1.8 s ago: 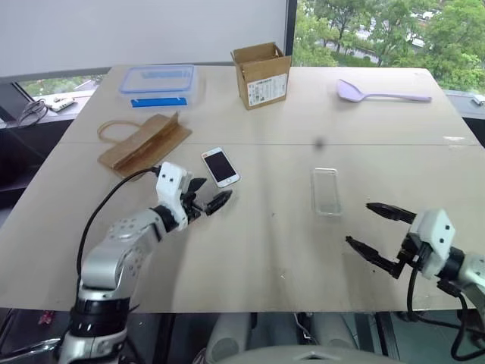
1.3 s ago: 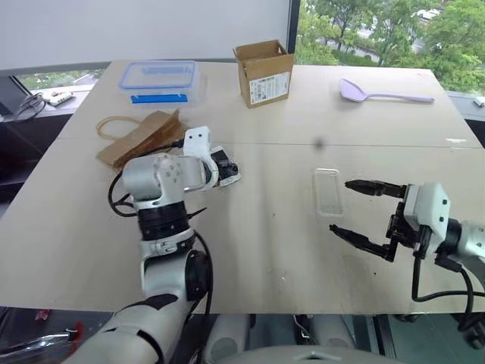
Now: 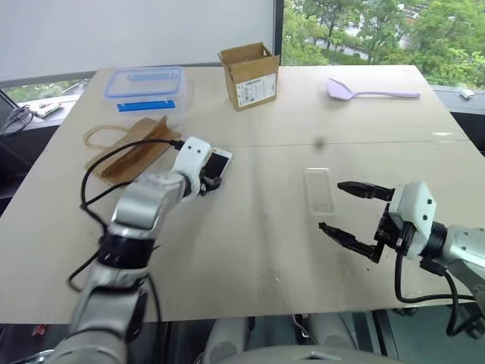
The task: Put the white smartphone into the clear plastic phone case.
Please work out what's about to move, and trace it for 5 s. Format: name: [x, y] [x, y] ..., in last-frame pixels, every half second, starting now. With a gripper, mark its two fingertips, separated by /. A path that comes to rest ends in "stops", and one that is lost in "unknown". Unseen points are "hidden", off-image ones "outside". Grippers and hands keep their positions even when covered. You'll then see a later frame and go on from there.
white smartphone: [214, 169] [257, 200] [268, 199] [257, 191] [243, 192] [245, 192] [254, 192] [258, 192] [268, 199] [276, 207] [276, 207]
clear plastic phone case: [320, 191] [331, 194] [330, 192] [328, 191] [327, 191] [330, 193] [331, 194] [331, 193] [330, 193] [326, 192] [326, 192]
left gripper: [202, 174]/[221, 180] [247, 193]/[254, 217] [258, 191]/[266, 214] [251, 190]/[262, 202] [247, 196]/[253, 199] [224, 190]/[227, 194] [257, 205]/[259, 208] [253, 183]/[255, 186] [244, 177]/[246, 179] [253, 182]/[255, 184] [212, 193]/[226, 221]
right gripper: [337, 185]/[318, 224] [344, 193]/[325, 227] [350, 200]/[330, 234] [349, 202]/[328, 237] [345, 200]/[324, 235] [343, 199]/[323, 234] [342, 198]/[321, 232] [341, 198]/[320, 233] [333, 199]/[312, 234] [308, 197]/[290, 227] [296, 198]/[282, 224]

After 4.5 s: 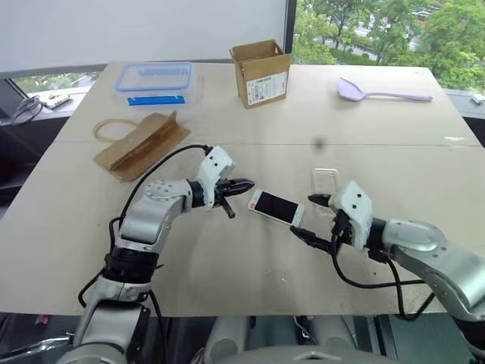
white smartphone: [276, 207] [276, 207] [282, 209] [324, 210] [378, 199] [369, 189] [369, 192] stops
clear plastic phone case: [326, 192] [326, 192] [329, 193] [330, 193] [326, 191] [323, 190] [324, 191] [327, 192] [312, 196] [278, 204] [254, 209]
left gripper: [253, 182]/[255, 184] [212, 193]/[226, 221] [225, 186]/[240, 216] [247, 183]/[260, 213] [269, 185]/[278, 216] [262, 186]/[271, 216] [256, 188]/[266, 219] [249, 192]/[260, 222] [249, 189]/[261, 220] [243, 189]/[257, 220] [243, 192]/[256, 223]
right gripper: [308, 197]/[290, 227] [296, 198]/[282, 224] [299, 201]/[288, 226] [340, 207]/[325, 228] [394, 203]/[372, 216] [384, 195]/[364, 206] [373, 183]/[359, 191] [345, 191]/[339, 195] [323, 192]/[320, 195] [276, 194]/[275, 197] [276, 187]/[273, 206]

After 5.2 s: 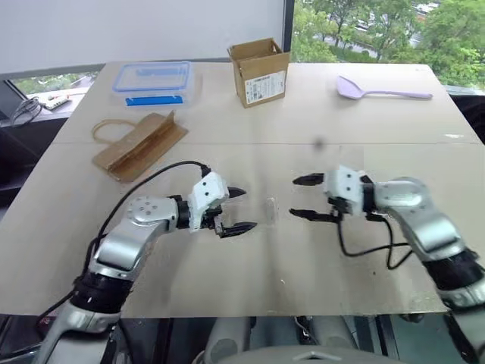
white smartphone: [371, 193] [372, 194] [374, 195] [376, 196] [378, 199] [364, 201] [316, 201] [280, 204] [272, 210] stops
clear plastic phone case: [249, 210] [252, 208] [257, 208] [265, 208] [267, 207] [262, 208] [259, 209] [262, 209] [262, 214] [261, 218] [261, 219]
left gripper: [246, 192]/[258, 224] [255, 211]/[260, 223] [265, 215]/[266, 223] [275, 206]/[277, 228] [264, 185]/[274, 223] [261, 184]/[272, 221] [237, 199]/[249, 233] [216, 208]/[232, 238] [215, 210]/[231, 240] [218, 214]/[232, 238] [224, 222]/[231, 236]
right gripper: [293, 181]/[289, 211] [328, 189]/[315, 214] [359, 187]/[339, 205] [376, 183]/[356, 200] [380, 183]/[360, 204] [370, 193]/[352, 208] [317, 190]/[309, 211] [278, 190]/[277, 217] [270, 192]/[273, 224] [270, 195]/[273, 224] [271, 197]/[272, 213]

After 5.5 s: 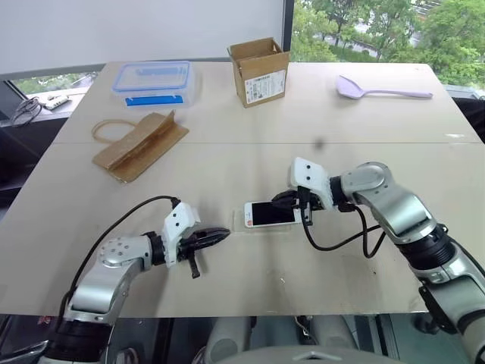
white smartphone: [273, 213] [291, 207] [293, 207] [294, 208] [295, 209] stops
clear plastic phone case: [261, 221] [280, 213] [283, 213] [284, 213] [285, 213] stops
left gripper: [230, 231]/[230, 233] [252, 227]/[252, 230] [254, 225]/[254, 227] [254, 224]/[255, 226] [255, 222]/[255, 224] [253, 218]/[254, 221] [251, 221]/[252, 223] [251, 222]/[252, 224] [254, 223]/[255, 225] [257, 223]/[258, 225] [259, 221]/[260, 224]
right gripper: [272, 199]/[272, 202] [285, 186]/[284, 189] [280, 185]/[280, 188] [278, 193]/[277, 196] [275, 201]/[274, 204] [278, 206]/[277, 209] [276, 207]/[276, 210] [273, 208]/[273, 211] [286, 202]/[286, 205] [338, 196]/[337, 199] [327, 206]/[326, 209]

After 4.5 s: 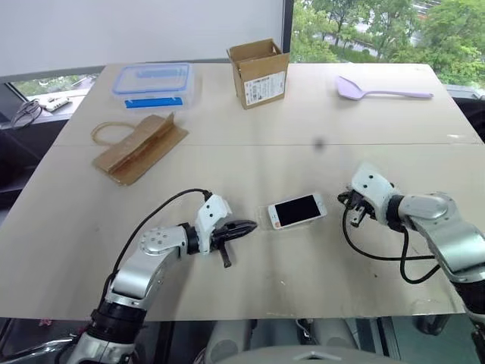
white smartphone: [297, 211] [297, 211] [286, 212] [287, 207] [290, 206] [283, 207] stops
clear plastic phone case: [286, 215] [288, 215] [284, 214] [286, 209] [289, 208] [282, 208] stops
left gripper: [257, 223]/[258, 225] [259, 221]/[260, 224] [256, 220]/[257, 222] [258, 212]/[259, 214] [264, 205]/[265, 207] [264, 197]/[265, 199] [244, 195]/[245, 197] [254, 199]/[255, 201] [253, 193]/[255, 195] [254, 190]/[255, 192] [254, 188]/[256, 190]
right gripper: [338, 196]/[337, 199] [327, 206]/[326, 209] [315, 209]/[315, 212] [315, 208]/[315, 211] [318, 210]/[317, 213] [311, 213]/[310, 216] [311, 214]/[311, 217] [309, 211]/[308, 214] [310, 210]/[309, 213] [313, 207]/[313, 210] [317, 204]/[316, 207]

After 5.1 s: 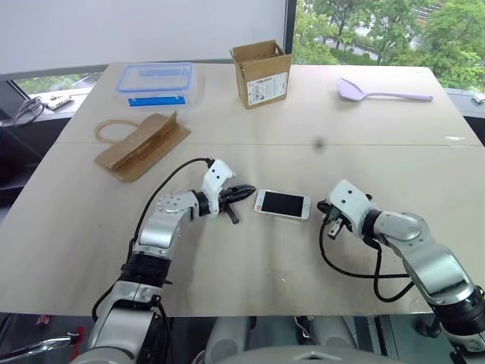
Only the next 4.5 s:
left gripper: [255, 187]/[256, 190] [257, 191]/[258, 193] [265, 194]/[266, 196] [274, 200]/[276, 202] [275, 204]/[276, 207] [273, 212]/[274, 215] [274, 210]/[275, 212] [271, 205]/[272, 208] [256, 194]/[257, 197] [254, 202]/[254, 205]
right gripper: [318, 203]/[317, 206] [311, 203]/[311, 206] [317, 202]/[316, 205] [315, 201]/[315, 204] [303, 203]/[302, 206] [294, 209]/[293, 212] [291, 210]/[290, 213] [289, 211]/[288, 214] [296, 208]/[296, 211] [323, 212]/[322, 215]

